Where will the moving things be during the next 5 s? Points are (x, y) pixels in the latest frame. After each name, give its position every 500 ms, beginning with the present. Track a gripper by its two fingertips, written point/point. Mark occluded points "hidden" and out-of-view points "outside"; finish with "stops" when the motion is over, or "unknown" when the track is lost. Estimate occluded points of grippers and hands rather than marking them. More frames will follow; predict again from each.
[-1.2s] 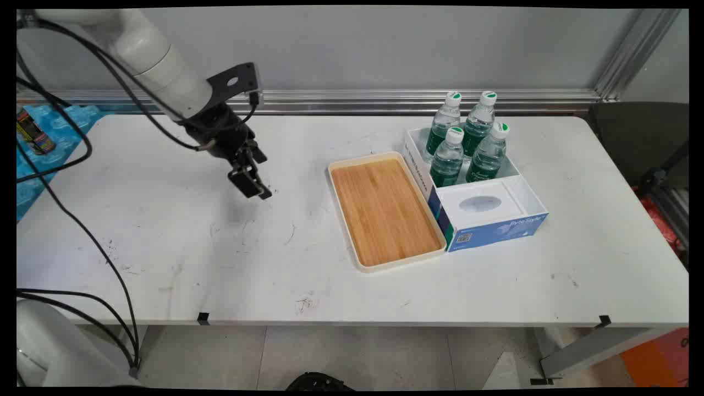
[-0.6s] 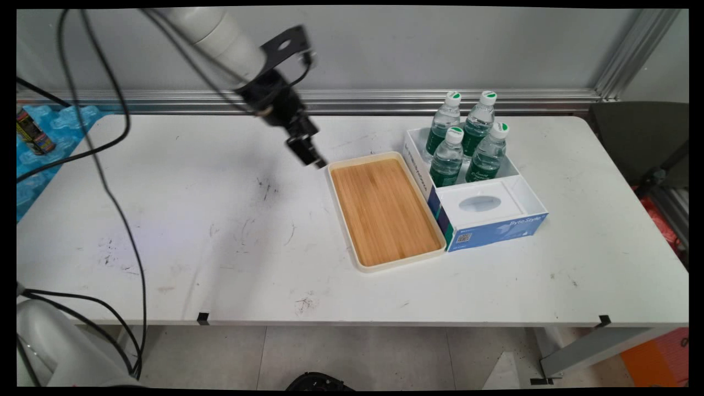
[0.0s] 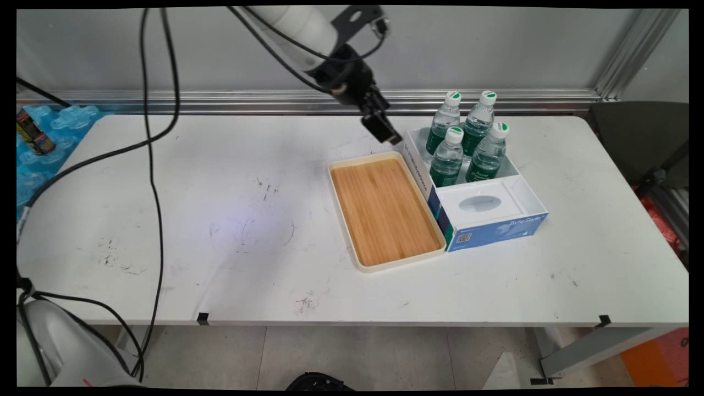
water bottle with green label: (447, 163) (447, 163) (447, 163) (447, 163) (447, 163) (449, 162) (453, 157) (461, 140) (446, 127) (417, 138) (400, 162)
robot gripper: (396, 141)/(386, 107) (417, 148)/(407, 115) (439, 155)/(428, 122) (454, 162)/(443, 130) (455, 167)/(445, 137) (458, 166)/(449, 142) (463, 160)/(455, 139) (473, 138)/(464, 117) (458, 126)/(450, 105) (429, 139)/(422, 117) (411, 166)/(405, 143)

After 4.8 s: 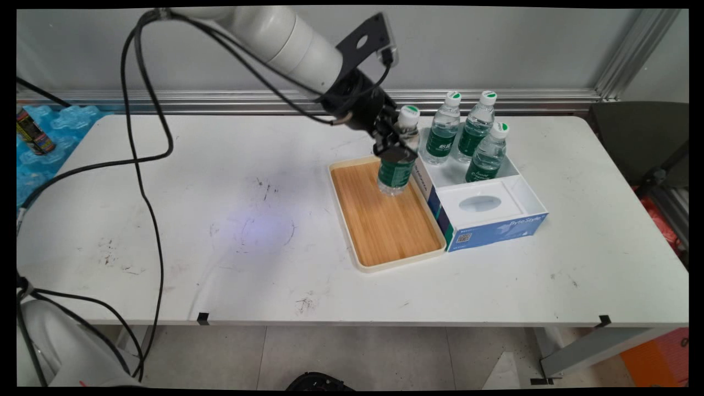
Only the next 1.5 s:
water bottle with green label: (399, 154) (401, 174) (412, 187) (417, 194)
robot gripper: (410, 157)/(404, 134) (412, 179)/(406, 156) (423, 192)/(415, 169) (429, 201)/(421, 178)

